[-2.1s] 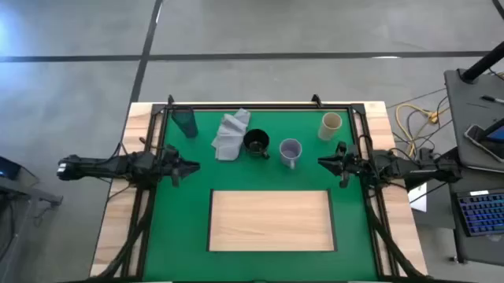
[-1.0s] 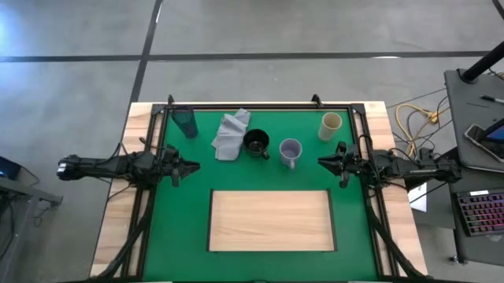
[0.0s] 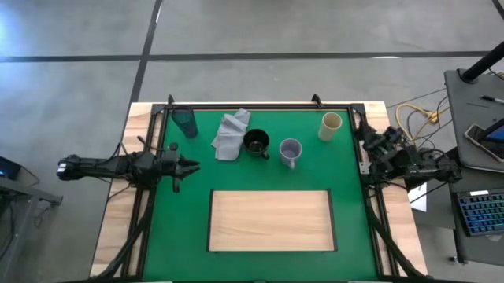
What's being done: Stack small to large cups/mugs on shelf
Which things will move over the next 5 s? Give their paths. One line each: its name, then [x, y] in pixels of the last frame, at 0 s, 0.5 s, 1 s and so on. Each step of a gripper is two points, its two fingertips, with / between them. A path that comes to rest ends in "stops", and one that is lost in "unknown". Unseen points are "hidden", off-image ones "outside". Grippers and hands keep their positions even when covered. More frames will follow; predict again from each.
black mug: [256, 143] [256, 143] [256, 143] [256, 143] [256, 143] [256, 143] [256, 143] [256, 139] [263, 146] [281, 177] [298, 201]
robot's left gripper: [200, 164]/[200, 168] [197, 156]/[195, 158] [186, 142]/[184, 143] [193, 150]/[192, 152] [198, 155]/[197, 157] [198, 156]/[197, 158] [198, 155]/[197, 157] [198, 155]/[197, 157] [197, 150]/[196, 152] stops
robot's right gripper: [363, 121]/[361, 120] [336, 124]/[334, 123] [277, 114]/[279, 113] [266, 123]/[268, 122] [262, 132]/[266, 128] [262, 133]/[267, 128] [262, 136]/[266, 133] [265, 132]/[265, 132] [270, 134]/[270, 134] [295, 166]/[295, 166] [317, 206]/[317, 206]

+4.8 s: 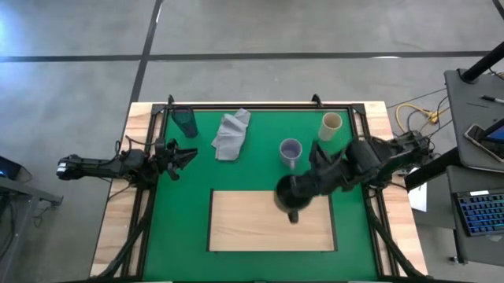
black mug: [292, 196] [306, 209] [313, 212] stops
lavender mug: [291, 152] [291, 152] [291, 152] [291, 152] [291, 152] [291, 152] [291, 152] [289, 150] [287, 148] [284, 148] [280, 152]
robot's right gripper: [307, 193]/[307, 193] [324, 212]/[325, 212] [327, 212]/[329, 212] [325, 213]/[332, 213] [317, 162]/[322, 163] [310, 143]/[319, 143] [297, 149]/[306, 150] [292, 151]/[300, 151] [294, 146]/[294, 146] [291, 139]/[291, 139] [291, 146]/[291, 145]

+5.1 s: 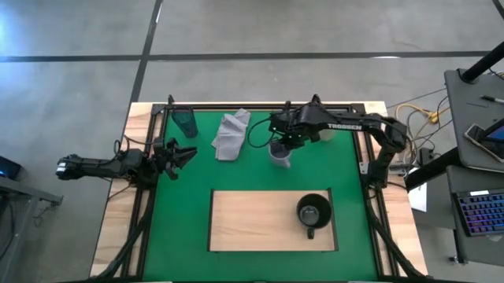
lavender mug: [280, 153] [276, 156] [277, 156] [278, 156] [278, 158] [270, 185] [274, 208] [274, 211] [275, 214] [278, 214] [281, 214]
robot's right gripper: [288, 147]/[288, 147] [285, 150]/[285, 149] [283, 149]/[287, 147] [284, 151]/[285, 151] [287, 147]/[287, 147] [284, 184]/[284, 184] [291, 204]/[291, 204] [287, 207]/[287, 207] [286, 207]/[289, 207] [287, 211]/[291, 211] [289, 210]/[294, 209]

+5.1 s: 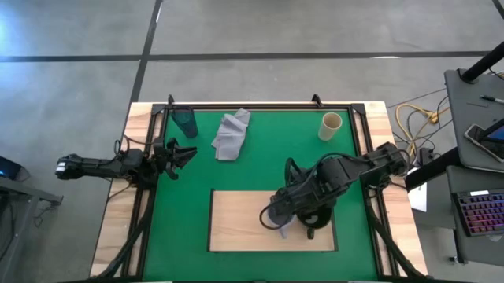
beige cup: [330, 126] [330, 126] [330, 126] [330, 126] [330, 126] [329, 126] [312, 133] [263, 153] [248, 169] [243, 182] [246, 194]
robot's left gripper: [197, 149]/[196, 151] [196, 149]/[196, 151] [196, 148]/[196, 150] [196, 148]/[196, 150] [196, 148]/[195, 150] [195, 146]/[195, 148] [195, 146]/[195, 148] [197, 148]/[197, 150] [193, 146]/[192, 148] [190, 140]/[188, 143] [224, 178]/[223, 181]
robot's right gripper: [290, 210]/[294, 210] [290, 194]/[294, 194] [308, 123]/[311, 123] [320, 118]/[330, 118] [318, 121]/[327, 120] [318, 126]/[324, 125] [305, 128]/[305, 128] [261, 164]/[261, 164] [256, 178]/[256, 178] [254, 189]/[254, 189] [259, 202]/[259, 202]

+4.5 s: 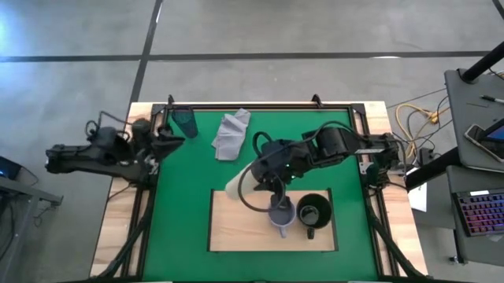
beige cup: [243, 182] [246, 194] [249, 205] [251, 214] [248, 217] [247, 220] [247, 222] [249, 218] [251, 214] [254, 209] [254, 209]
robot's left gripper: [190, 140]/[188, 143] [224, 178]/[223, 181] [223, 203]/[223, 203] [232, 211]/[232, 211] [232, 213]/[232, 213] [234, 218]/[234, 218] [232, 226]/[232, 226] [244, 242]/[244, 242] [249, 231]/[249, 231] [245, 222]/[245, 222] [233, 210]/[233, 210]
robot's right gripper: [254, 189]/[254, 189] [259, 202]/[259, 202] [258, 209]/[258, 209] [261, 221]/[260, 221] [256, 218]/[255, 213] [259, 223]/[257, 218] [268, 216]/[267, 211] [268, 206]/[268, 201] [269, 206]/[268, 201] [269, 204]/[268, 200] [271, 188]/[271, 184]

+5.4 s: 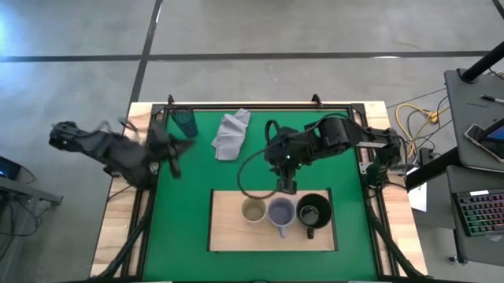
dark translucent tumbler: [185, 122] [185, 122] [185, 122] [185, 122] [185, 122] [185, 122] [185, 122] [185, 122] [178, 119] [189, 137] [206, 181]
robot's left gripper: [194, 140]/[194, 140] [172, 103]/[172, 103] [200, 149]/[200, 149] [168, 84]/[168, 84] [170, 92]/[170, 92] [175, 99]/[180, 102] [175, 106]/[181, 110] [177, 109]/[183, 113] [176, 111]/[176, 112] [175, 117]/[175, 117] [197, 171]/[197, 171]
robot's right gripper: [270, 170]/[271, 165] [265, 146]/[266, 142] [265, 137]/[266, 133] [264, 139]/[265, 136] stops

